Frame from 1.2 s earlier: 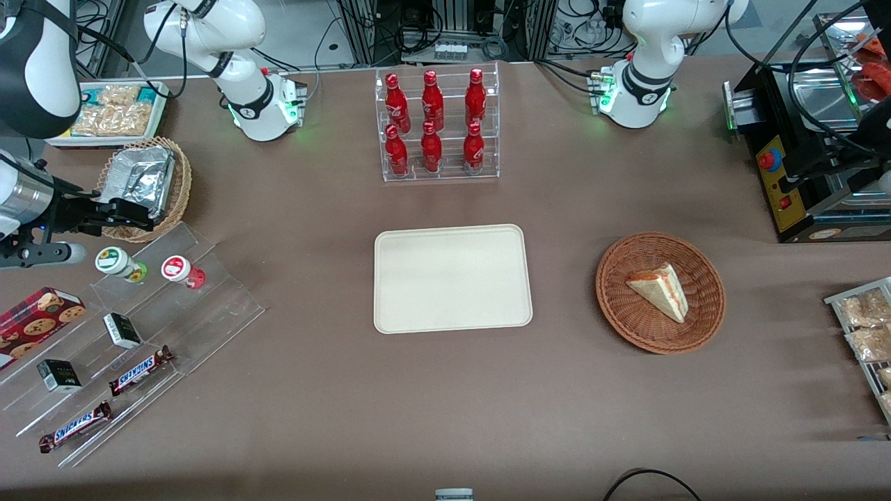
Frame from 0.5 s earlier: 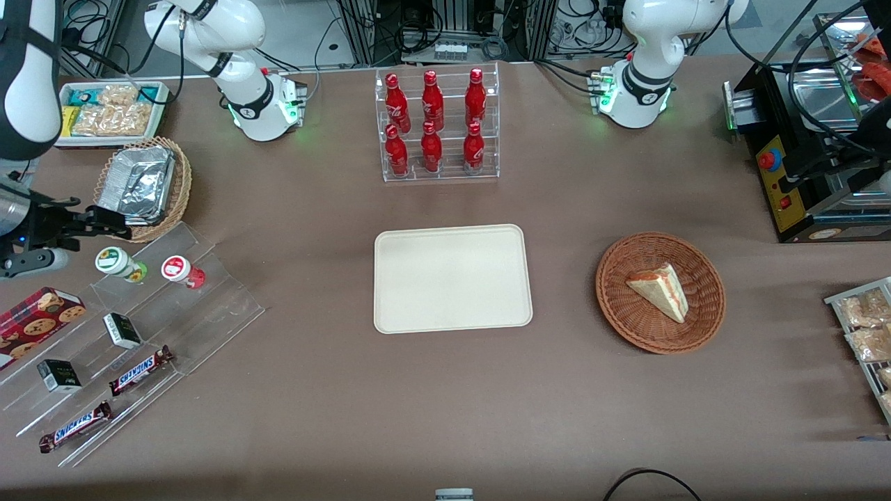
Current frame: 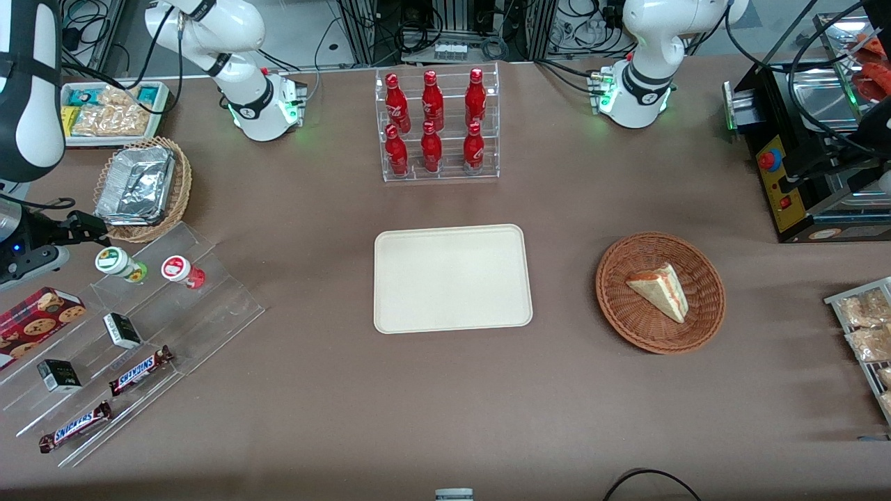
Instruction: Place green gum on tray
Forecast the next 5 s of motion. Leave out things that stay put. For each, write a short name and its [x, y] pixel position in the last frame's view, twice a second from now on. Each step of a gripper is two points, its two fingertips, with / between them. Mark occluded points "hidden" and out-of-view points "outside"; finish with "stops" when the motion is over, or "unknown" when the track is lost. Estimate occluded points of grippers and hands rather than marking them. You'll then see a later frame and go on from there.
green gum bottle with white lid: [120, 264] [120, 264] [120, 264] [120, 264] [116, 266] [158, 273] [261, 274] hidden hidden hidden hidden
gripper: [60, 266]/[107, 244] [68, 276]/[111, 252] [88, 276]/[127, 252] [100, 273]/[134, 254] [103, 272]/[127, 257] [139, 278]/[164, 263] [246, 275]/[272, 265] [341, 273]/[366, 268] [403, 272]/[427, 271] [430, 270]/[453, 271] [432, 274]/[455, 275]

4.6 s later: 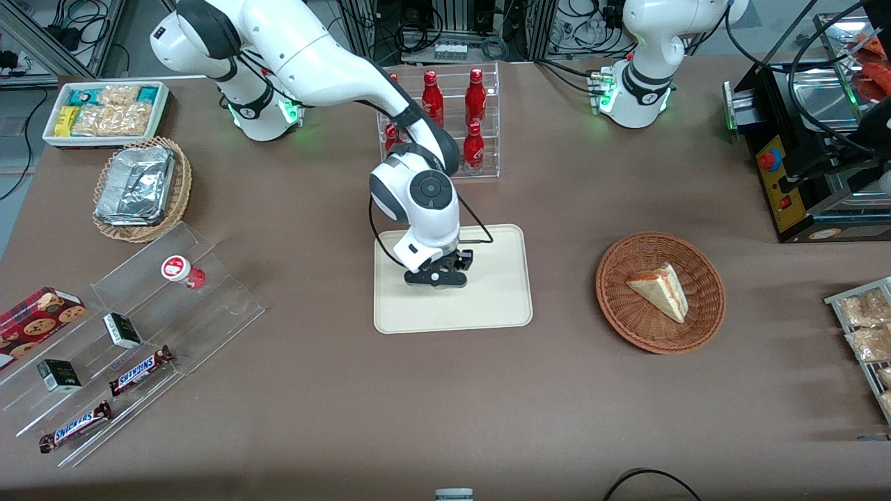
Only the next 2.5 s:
gripper: [431, 271]/[454, 272] [430, 274]/[458, 275] [428, 276]/[465, 275] [393, 281]/[432, 275] [322, 299]/[363, 286] [229, 306]/[273, 293]

